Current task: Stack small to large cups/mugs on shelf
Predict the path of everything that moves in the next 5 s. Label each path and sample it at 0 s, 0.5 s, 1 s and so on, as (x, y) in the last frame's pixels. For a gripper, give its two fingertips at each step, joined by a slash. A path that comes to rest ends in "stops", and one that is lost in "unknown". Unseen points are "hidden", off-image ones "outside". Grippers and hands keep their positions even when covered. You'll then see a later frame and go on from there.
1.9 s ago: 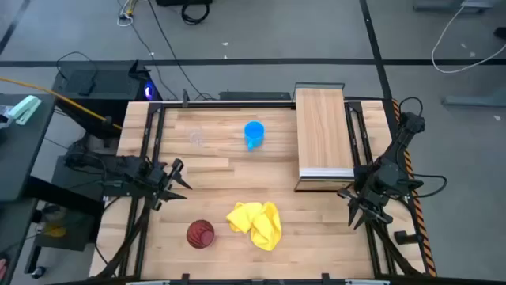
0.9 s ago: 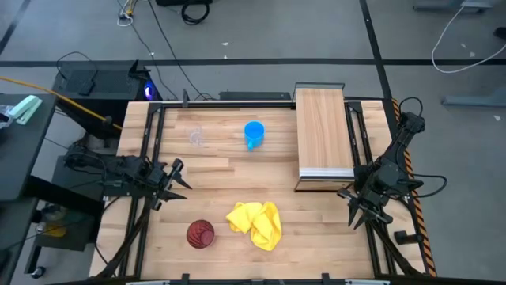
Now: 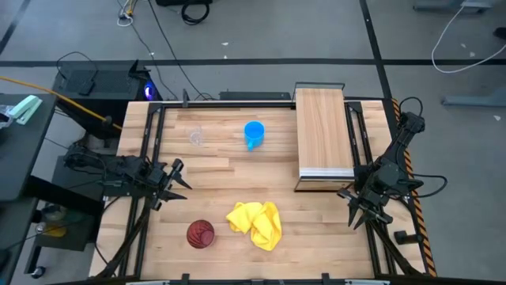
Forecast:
robot's left gripper: (192, 190)/(187, 199) (193, 187)/(188, 196) (187, 168)/(183, 176) (160, 151)/(154, 160) (155, 142)/(148, 150) (159, 129)/(155, 135) (161, 130)/(157, 136) (161, 130)/(157, 136) (162, 131)/(158, 137) (167, 134)/(163, 139) (168, 134)/(164, 140)
robot's right gripper: (353, 229)/(349, 226) (354, 230)/(349, 226) (354, 227)/(349, 224) (384, 185)/(381, 179) (404, 167)/(400, 161) (401, 106)/(396, 103) (386, 69)/(386, 66) (391, 53)/(393, 51) (368, 99)/(368, 96) (371, 85)/(373, 83) (371, 90)/(372, 88)

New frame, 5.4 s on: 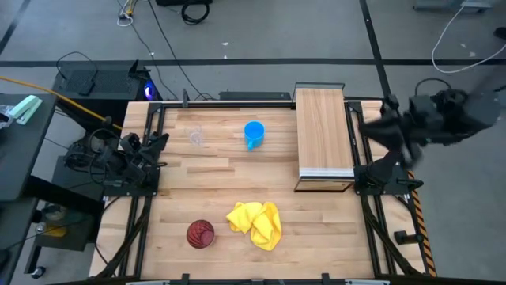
robot's left gripper: (169, 135)/(165, 141) (170, 136)/(166, 141) (172, 136)/(168, 142) (174, 135)/(170, 140) (174, 136)/(171, 140) (176, 137)/(173, 142) (179, 139)/(176, 143) (181, 140)/(178, 145) (181, 141)/(178, 145) (183, 142)/(181, 147) (175, 129)/(177, 131)
robot's right gripper: (362, 134)/(360, 129) (404, 165)/(399, 159) (385, 164)/(380, 160) (349, 146)/(347, 142) (324, 123)/(323, 121) (296, 108)/(298, 107) (275, 106)/(277, 105) (264, 122)/(266, 121) (263, 126)/(266, 125) stops

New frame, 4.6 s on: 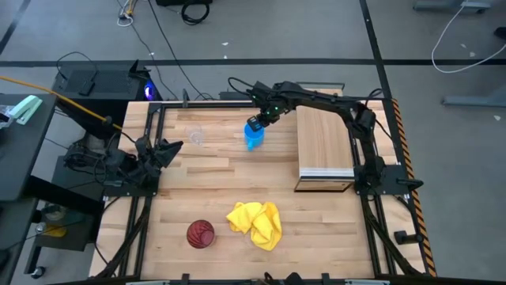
robot's left gripper: (183, 142)/(181, 147) (173, 127)/(176, 129) (164, 126)/(168, 128) (174, 138)/(179, 140) stops
robot's right gripper: (261, 125)/(263, 123) (260, 124)/(262, 123) (258, 124)/(261, 122) (260, 126)/(262, 125) (262, 124)/(264, 123) (262, 128)/(264, 126) (251, 129)/(253, 128) (254, 128)/(257, 127) (250, 127)/(255, 124) (250, 128)/(255, 125) (250, 132)/(254, 129)

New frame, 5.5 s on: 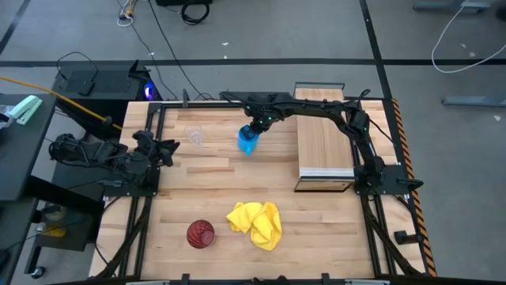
blue mug: (248, 139) (254, 145) (293, 192) (309, 227) (313, 230) stops
robot's left gripper: (175, 140)/(180, 142) (175, 140)/(180, 142) (175, 140)/(180, 143) (175, 140)/(180, 142) (175, 142)/(180, 145) (175, 143)/(180, 145) (175, 143)/(180, 145) (176, 143)/(181, 146) (173, 131)/(180, 132) (179, 119)/(186, 120) (180, 125)/(187, 126)
robot's right gripper: (253, 131)/(254, 131) (260, 133)/(260, 133) (304, 175)/(304, 175) (318, 223)/(318, 223) (323, 219)/(324, 219) (323, 215)/(323, 215) (320, 218)/(323, 216) (318, 219)/(324, 215) (315, 187)/(319, 185) (321, 172)/(324, 169) (321, 171)/(324, 167)

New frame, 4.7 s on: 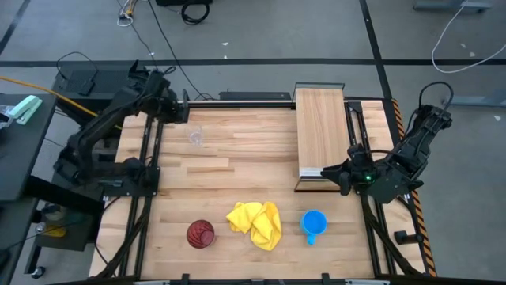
small clear cup: (195, 137) (195, 137) (199, 136) (208, 133) (230, 134) (250, 138) (257, 141) (254, 142) (255, 142) (263, 145) (266, 145)
robot's left gripper: (181, 121)/(188, 121) (181, 127)/(188, 128) (185, 127)/(191, 129) (198, 127)/(198, 127) (222, 125)/(222, 125) (248, 128)/(248, 129) (251, 132)/(251, 132) (250, 133)/(250, 133) (252, 136)/(252, 136) (260, 136)/(260, 136) (265, 136)/(265, 137)
robot's right gripper: (321, 173)/(324, 169) (320, 168)/(323, 164) (320, 167)/(323, 163) (319, 164)/(322, 160) (316, 156)/(321, 152) (310, 141)/(315, 137) (294, 127)/(298, 122) (285, 123)/(290, 118) (293, 123)/(298, 118) stops

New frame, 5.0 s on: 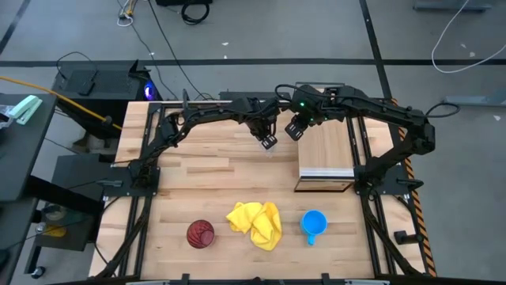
robot's left gripper: (265, 136)/(265, 137) (264, 134)/(266, 137) (260, 123)/(264, 127) (234, 124)/(238, 129) (204, 132)/(209, 136) (183, 140)/(188, 143) stops
robot's right gripper: (292, 122)/(297, 117) (292, 122)/(297, 117) (291, 123)/(295, 118) (284, 126)/(287, 120) (267, 125)/(269, 119) (265, 130)/(268, 124) (265, 134)/(267, 129) (262, 133)/(264, 128) stops

